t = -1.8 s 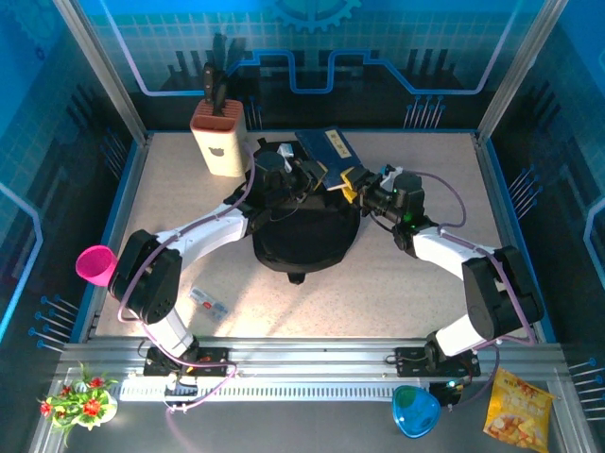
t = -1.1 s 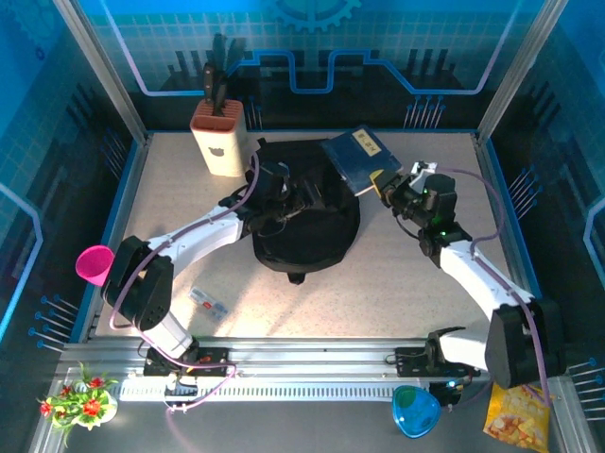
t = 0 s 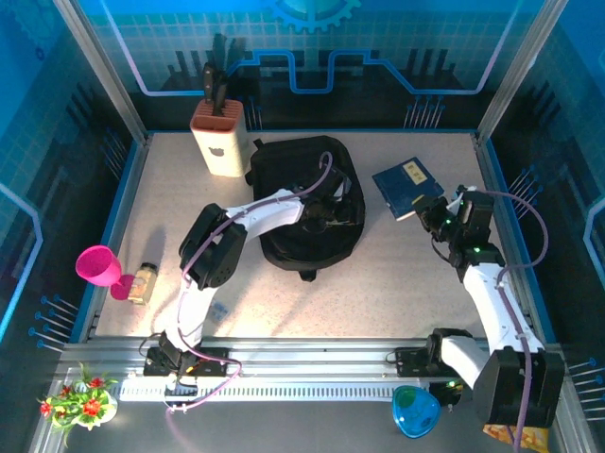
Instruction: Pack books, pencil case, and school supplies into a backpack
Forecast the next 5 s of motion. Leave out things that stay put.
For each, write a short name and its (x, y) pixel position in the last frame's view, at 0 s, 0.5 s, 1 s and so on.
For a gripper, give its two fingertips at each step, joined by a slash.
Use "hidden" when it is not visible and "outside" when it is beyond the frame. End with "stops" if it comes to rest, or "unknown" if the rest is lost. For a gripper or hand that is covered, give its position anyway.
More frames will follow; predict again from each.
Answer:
dark blue book: (408, 188) (410, 190) (412, 193) (412, 196) (406, 203) (371, 215) (339, 210) hidden hidden hidden hidden
left gripper: (354, 217)/(349, 223) (350, 233)/(345, 237) (346, 245)/(342, 248) (344, 238)/(341, 240) (343, 216)/(340, 219) (349, 186)/(347, 190) (349, 186)/(347, 190) (346, 181)/(344, 185) (345, 177)/(340, 183) (322, 185)/(316, 195) (286, 201)/(280, 211)
right gripper: (415, 201)/(417, 207) (417, 204)/(419, 209) (419, 206)/(421, 212) (419, 209)/(421, 214) (414, 215)/(416, 221) (384, 225)/(386, 230) (355, 221)/(357, 226) (334, 213)/(337, 220) (341, 204)/(350, 224) (357, 204)/(369, 226) (359, 214)/(374, 234)

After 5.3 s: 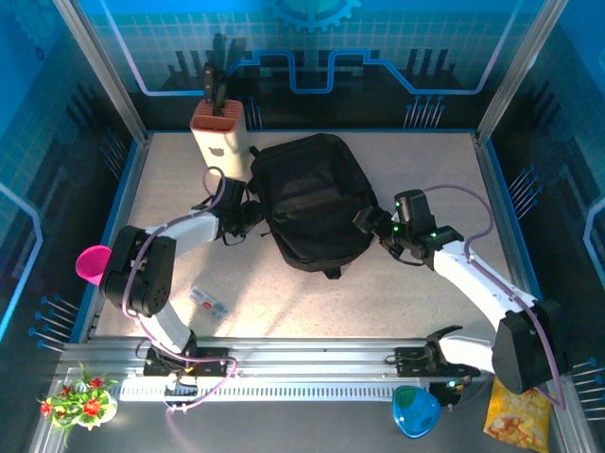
black backpack: (315, 201) (315, 201) (316, 201) (321, 201) (338, 206) (349, 204) (339, 198) (329, 192) stops
left gripper: (264, 210)/(259, 219) (268, 199)/(264, 210) (271, 203)/(268, 210) (277, 205)/(274, 210) (299, 210)/(298, 216) (314, 210)/(313, 215) (311, 211)/(310, 216) stops
right gripper: (355, 221)/(374, 241) (351, 228)/(374, 248) (348, 236)/(370, 255) (364, 220)/(379, 235) (378, 198)/(389, 212) (364, 219)/(379, 234) (360, 210)/(373, 227) (355, 201)/(367, 219) (330, 221)/(342, 232) (318, 231)/(326, 236) (330, 234)/(336, 237)

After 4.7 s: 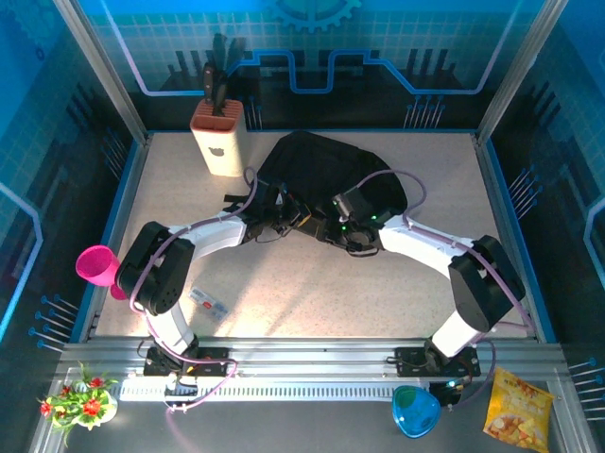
left gripper: (309, 212)/(308, 217) (309, 213)/(308, 218) (309, 214)/(308, 219) (309, 213)/(308, 218) (309, 213)/(308, 218) (309, 213)/(308, 218) (309, 206)/(308, 211) (309, 197)/(308, 202) (309, 204)/(305, 214) (310, 222)/(299, 239) (312, 229)/(307, 236)
right gripper: (317, 232)/(323, 235) (338, 236)/(344, 239) (360, 240)/(365, 243) (339, 234)/(347, 239) (329, 233)/(337, 237) (332, 235)/(336, 237) (347, 237)/(349, 239) (364, 239)/(367, 242) (353, 238)/(356, 241) (323, 236)/(326, 239) (322, 240)/(325, 243)

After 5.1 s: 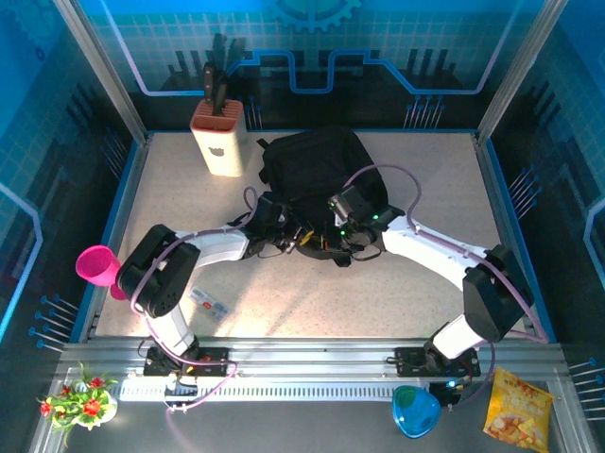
left gripper: (312, 229)/(309, 235) (311, 230)/(308, 235) (310, 230)/(308, 235) (309, 230)/(307, 235) (309, 229)/(307, 234) (309, 229)/(307, 233) (309, 226)/(307, 231) (300, 215)/(298, 219) (281, 217)/(271, 233) (280, 224)/(270, 238) (281, 229)/(277, 237)
right gripper: (322, 241)/(325, 243) (335, 241)/(338, 244) (348, 241)/(351, 244) (352, 243)/(355, 245) (345, 245)/(347, 248) (337, 247)/(340, 250) (342, 247)/(345, 250) (336, 240)/(338, 243) (304, 243)/(307, 246) (312, 243)/(315, 246) (330, 240)/(333, 243)

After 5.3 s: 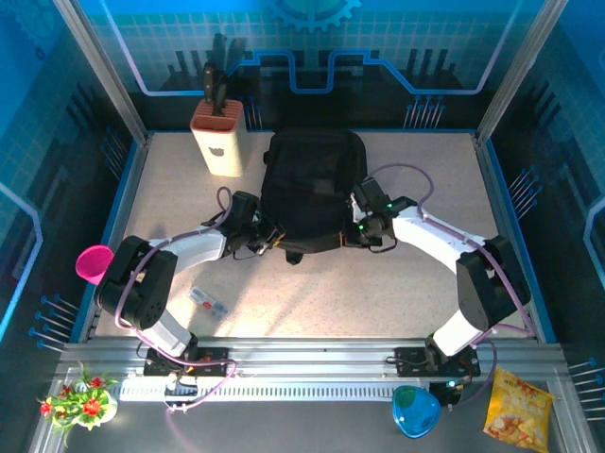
black backpack: (313, 190) (310, 191) (309, 191) (309, 192) (308, 193) (309, 197) (308, 200) stops
left gripper: (283, 232)/(281, 237) (280, 235)/(277, 239) (300, 234)/(297, 238) (321, 233)/(317, 237) (336, 232)/(332, 237) (331, 238)/(328, 240) (328, 244)/(326, 247) stops
right gripper: (341, 238)/(344, 241) (354, 221)/(356, 224) (354, 220)/(356, 223) (354, 219)/(356, 222) (354, 218)/(356, 221) (355, 213)/(358, 217) (353, 210)/(359, 215) (347, 213)/(356, 220) (345, 217)/(354, 222) (348, 219)/(354, 223) (352, 219)/(355, 223)

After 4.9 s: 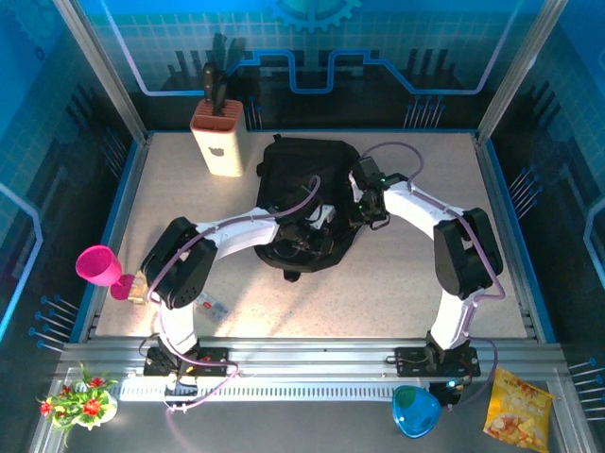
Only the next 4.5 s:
black backpack: (309, 203) (318, 210) (332, 216) (332, 216) (331, 216) (331, 216) (330, 216) (329, 217) stops
left gripper: (328, 247)/(325, 250) (341, 250)/(337, 254) (355, 222)/(344, 229) (367, 199)/(357, 205) (367, 206)/(357, 210) (368, 212)/(357, 215) (367, 215)/(357, 217) (362, 210)/(357, 212) (360, 210)/(356, 211) (357, 205)/(354, 208)
right gripper: (350, 220)/(354, 224) (361, 214)/(366, 218) (375, 209)/(387, 219) (381, 203)/(398, 217) (380, 208)/(399, 221) (379, 212)/(400, 226) (379, 217)/(399, 230) (378, 221)/(398, 235) (377, 226)/(398, 238) (377, 227)/(397, 238)

